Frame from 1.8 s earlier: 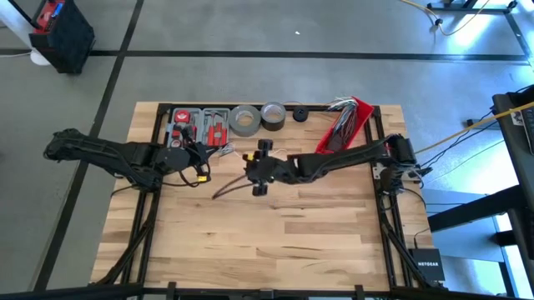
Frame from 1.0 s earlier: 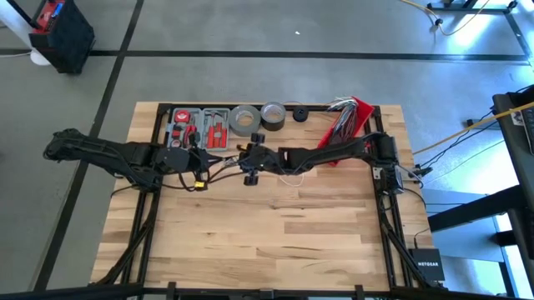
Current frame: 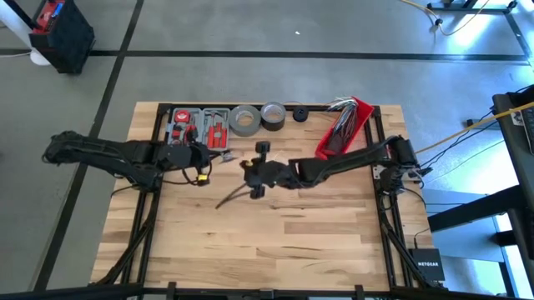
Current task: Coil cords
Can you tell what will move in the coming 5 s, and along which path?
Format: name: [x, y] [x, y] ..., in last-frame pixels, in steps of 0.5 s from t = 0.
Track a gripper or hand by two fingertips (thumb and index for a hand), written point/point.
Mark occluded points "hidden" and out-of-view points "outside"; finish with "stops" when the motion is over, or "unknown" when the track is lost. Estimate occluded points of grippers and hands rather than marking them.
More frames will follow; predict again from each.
white cord: [269, 167] [269, 166] [269, 168] [269, 168] [269, 167] [267, 164] [262, 162] [254, 167] [248, 170] stops
small black spool: [227, 156] [233, 150] [232, 155] [230, 152] [227, 146] [223, 141] [214, 132] [208, 122] [212, 125] [220, 135] [229, 150]
robot's left gripper: [220, 153]/[220, 153] [226, 148]/[226, 148] [224, 153]/[224, 153] [219, 138]/[219, 138] [217, 135]/[217, 135] [215, 143]/[215, 143] [208, 132]/[208, 132] [200, 123]/[200, 123] [200, 124]/[200, 124] [215, 139]/[215, 139] [221, 147]/[222, 148]
robot's right gripper: [241, 162]/[241, 161] [250, 163]/[250, 162] [267, 143]/[267, 143] [249, 173]/[249, 173] [259, 179]/[259, 178] [294, 130]/[294, 130] [293, 132]/[294, 132] [262, 189]/[262, 188] [265, 178]/[266, 170] [271, 170]/[272, 160] [248, 154]/[250, 145]

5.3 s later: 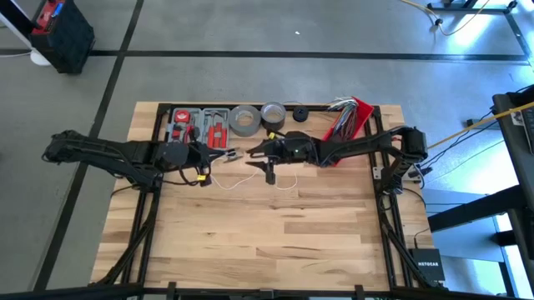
white cord: [251, 173] [251, 173] [252, 173] [253, 173] [255, 173] [255, 173] [255, 173] [258, 171] [259, 171] [260, 167] [262, 163]
small black spool: [233, 155] [234, 157] [235, 157] [235, 155] [236, 151] [238, 150] [237, 151] [231, 151] [233, 139] [228, 143] [223, 148]
robot's left gripper: [224, 152]/[224, 152] [227, 155]/[227, 155] [228, 155]/[228, 155] [226, 156]/[226, 156] [228, 147]/[228, 147] [230, 147]/[230, 147] [229, 148]/[229, 148] [224, 148]/[224, 148] [225, 137]/[225, 137] [226, 145]/[226, 145] [217, 145]/[217, 146]
robot's right gripper: [245, 163]/[246, 153] [245, 164]/[245, 154] [245, 164]/[246, 158] [248, 154]/[248, 153] [243, 169]/[243, 169] [247, 174]/[247, 173] [256, 163]/[256, 163] [259, 153]/[259, 153] [257, 188]/[257, 187] [282, 139]/[283, 139] [266, 151]/[266, 151]

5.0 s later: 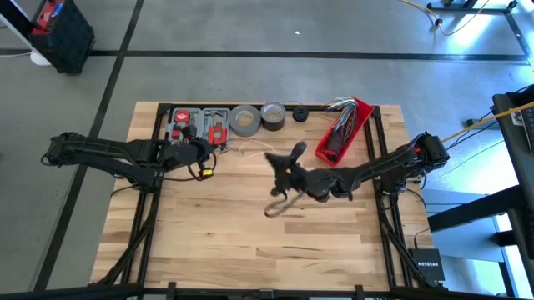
white cord: [262, 163] [261, 169] [260, 175] [260, 179] [260, 179] [259, 184] [259, 195] stops
small black spool: [223, 148] [223, 136] [227, 141] [230, 144] [230, 144] [232, 147] [235, 154] [236, 160] [236, 159] [237, 154] [237, 146]
hand on the right: outside outside outside outside outside outside [120, 52]/[126, 57] [244, 23]/[249, 28] [338, 29]/[339, 36] [411, 59]/[407, 66] [468, 52]/[463, 58]
robot's left gripper: [217, 145]/[217, 146] [216, 131]/[216, 132] [220, 137]/[220, 137] [223, 143]/[223, 143] [222, 143]/[223, 143] [222, 143]/[222, 143] [226, 150]/[226, 150] [227, 157]/[227, 158] [227, 158]/[227, 158] [226, 150]/[227, 150] [228, 147]/[228, 147]
robot's right gripper: [266, 151]/[266, 151] [259, 204]/[259, 203] [273, 156]/[275, 151] [263, 158]/[266, 149] [270, 171]/[271, 162] [275, 184]/[275, 175] [250, 162]/[252, 152] [244, 161]/[246, 152] [245, 159]/[245, 158] [239, 166]/[239, 165] [248, 167]/[248, 167]

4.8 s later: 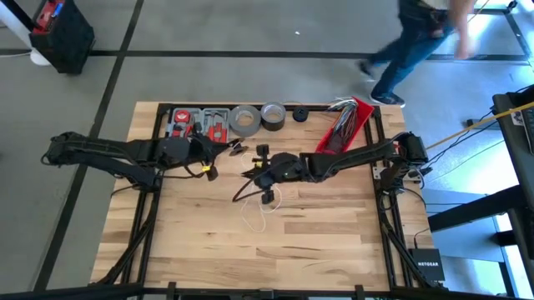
white cord: [259, 193] [257, 189] [256, 186] stops
small black spool: [238, 148] [235, 144] [232, 141] [230, 138] [230, 140] [226, 144] [221, 136] [217, 127] [218, 129] [219, 130] [219, 133]
hand on the right: [468, 52]/[463, 58] outside outside outside outside outside [511, 16]/[515, 21] [486, 14]/[492, 18] outside outside outside
robot's left gripper: [229, 145]/[229, 145] [220, 152]/[220, 152] [219, 151]/[219, 151] [222, 136]/[222, 136] [222, 136]/[222, 136] [216, 145]/[216, 145] [213, 136]/[213, 136] [209, 129]/[209, 130] [209, 130]/[209, 130] stops
robot's right gripper: [241, 176]/[241, 175] [260, 153]/[260, 153] [254, 154]/[255, 153] [245, 183]/[245, 183] [259, 169]/[259, 168] [276, 134]/[276, 134] [248, 175]/[249, 174] [260, 170]/[261, 165] [255, 180]/[256, 169] [259, 186]/[259, 175] [252, 179]/[252, 167]

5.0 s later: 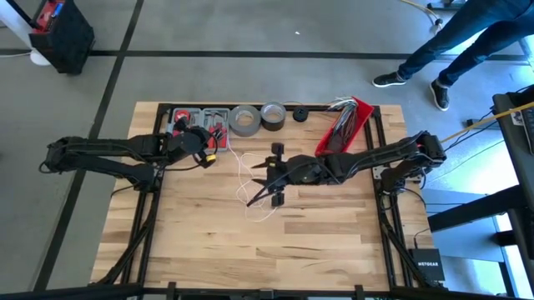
small black spool: [219, 133] [220, 134] [228, 142] [233, 149] [230, 146] [227, 143] [229, 142] [222, 141] [226, 137] [225, 143] [221, 142]
hand on the left: outside outside outside outside outside [434, 18]/[439, 25] [409, 3]/[413, 7] [344, 5]/[342, 10] outside [105, 27]/[99, 32] outside
hand on the right: outside outside outside outside outside outside [462, 32]/[468, 38] [393, 57]/[397, 64] [268, 58]/[274, 64] [151, 59]/[159, 68] outside
robot's left gripper: [211, 134]/[211, 134] [213, 135]/[213, 135] [220, 141]/[221, 141] [224, 147]/[224, 147] [221, 144]/[222, 144] [219, 142]/[219, 142] [225, 137]/[225, 137] [213, 143]/[213, 143] [218, 133]/[218, 133] [219, 141]/[219, 141] [214, 142]/[214, 142]
robot's right gripper: [252, 179]/[252, 167] [249, 161]/[251, 151] [236, 155]/[239, 147] [236, 154]/[238, 148] [237, 153]/[238, 153] [239, 152]/[239, 152] [245, 154]/[245, 154] [259, 138]/[259, 137] [244, 175]/[244, 175] [276, 133]/[276, 133] [256, 161]/[256, 160]

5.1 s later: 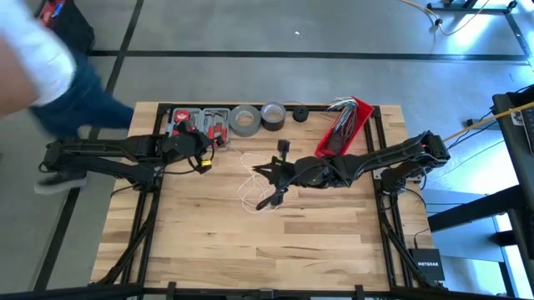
small black spool: [220, 141] [214, 141] [219, 144] [223, 148] [227, 154] [230, 163] stops
robot's left gripper: [213, 141]/[213, 141] [208, 139]/[208, 139] [208, 139]/[208, 139] [210, 141]/[210, 141] [222, 147]/[222, 147] [223, 156]/[223, 156] [222, 161]/[222, 161] [220, 160]/[221, 166] [224, 164]/[224, 171] [219, 167]/[219, 171] [216, 160]/[216, 164]
robot's right gripper: [253, 167]/[253, 166] [250, 193]/[250, 192] [251, 196]/[251, 196] [251, 187]/[251, 187] [260, 186]/[260, 185] [264, 180]/[264, 180] [263, 184]/[263, 178] [263, 184]/[263, 177] [265, 182]/[264, 176] [270, 162]/[269, 156] [298, 156]/[298, 150]

